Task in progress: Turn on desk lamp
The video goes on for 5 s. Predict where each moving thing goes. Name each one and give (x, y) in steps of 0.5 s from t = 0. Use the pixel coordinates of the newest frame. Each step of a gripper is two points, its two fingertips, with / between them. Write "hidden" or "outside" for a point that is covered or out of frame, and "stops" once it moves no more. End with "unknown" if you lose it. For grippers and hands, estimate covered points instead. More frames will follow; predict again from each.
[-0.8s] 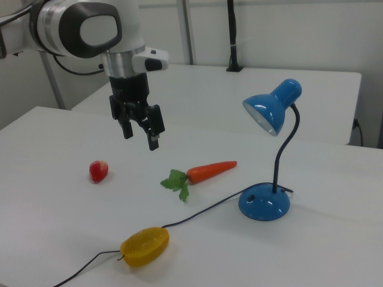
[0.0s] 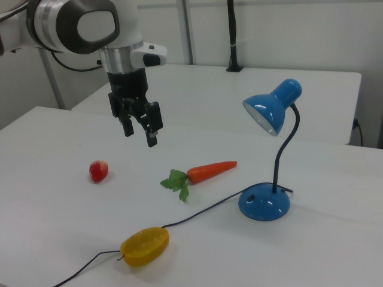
gripper: (157, 145)/(135, 136) (148, 145)/(140, 142) (176, 149)/(176, 149) (215, 169)/(215, 169) (238, 185)/(238, 185) (258, 198)/(257, 198) (269, 200)/(269, 200) (266, 197)/(266, 196) (258, 195)/(258, 195) (260, 194)/(260, 194) (261, 194)/(261, 194)

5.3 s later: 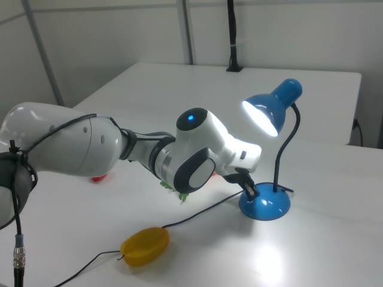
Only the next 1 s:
gripper: (262, 193)/(261, 193) (253, 186)/(253, 186) (198, 170)/(198, 170)

